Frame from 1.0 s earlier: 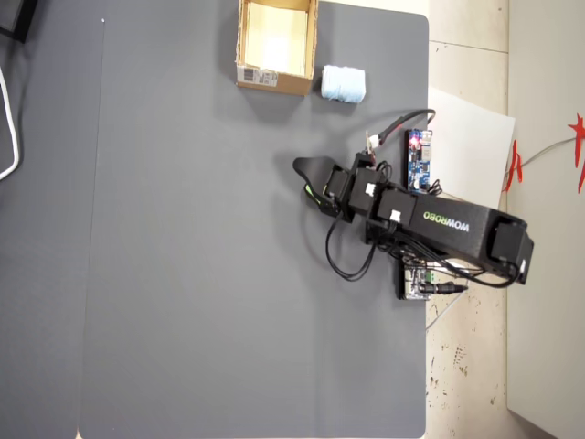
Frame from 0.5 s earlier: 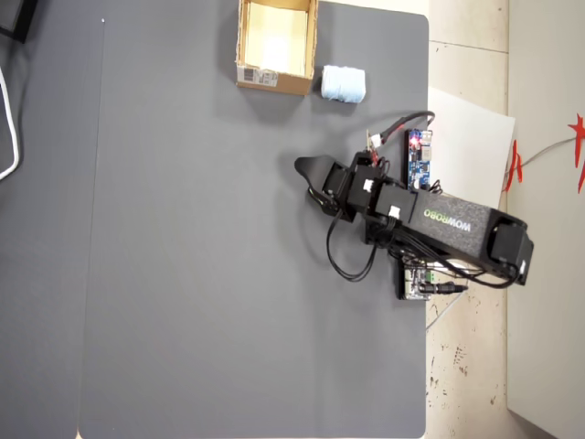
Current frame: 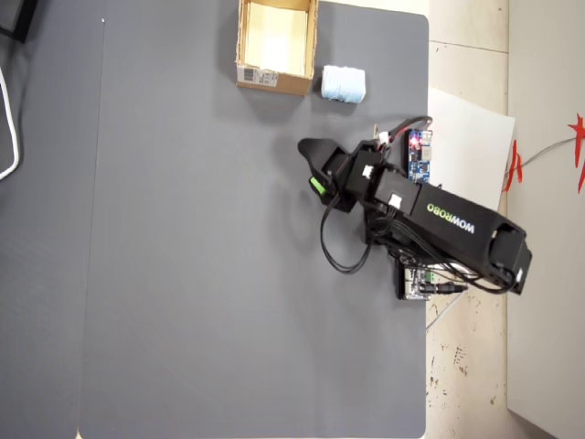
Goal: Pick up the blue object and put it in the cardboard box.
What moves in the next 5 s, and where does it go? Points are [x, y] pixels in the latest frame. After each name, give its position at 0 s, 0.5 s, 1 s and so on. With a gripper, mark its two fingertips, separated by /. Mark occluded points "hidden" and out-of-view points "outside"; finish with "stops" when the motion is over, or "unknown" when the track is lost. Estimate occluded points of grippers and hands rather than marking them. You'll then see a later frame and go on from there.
light blue spool of string: [344, 84] [344, 84] [344, 84] [344, 84] [344, 84] [343, 75] [346, 70] [332, 60] [313, 48] [292, 33] [257, 35]
black robot gripper: [300, 145]/[311, 180] [312, 109]/[318, 153] [327, 83]/[328, 130] [337, 65]/[337, 115] [340, 63]/[341, 106] [339, 58]/[342, 92] [340, 52]/[344, 85] [324, 40]/[328, 78] [303, 28]/[308, 70] [284, 19]/[288, 61] [261, 48]/[269, 89]

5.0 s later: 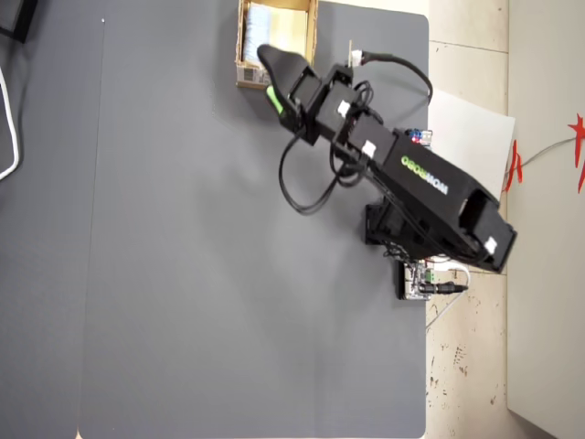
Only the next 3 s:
black robot gripper: [261, 48]/[269, 89] [260, 134]/[272, 159] [273, 181]/[278, 185] [285, 193]/[288, 195] stops

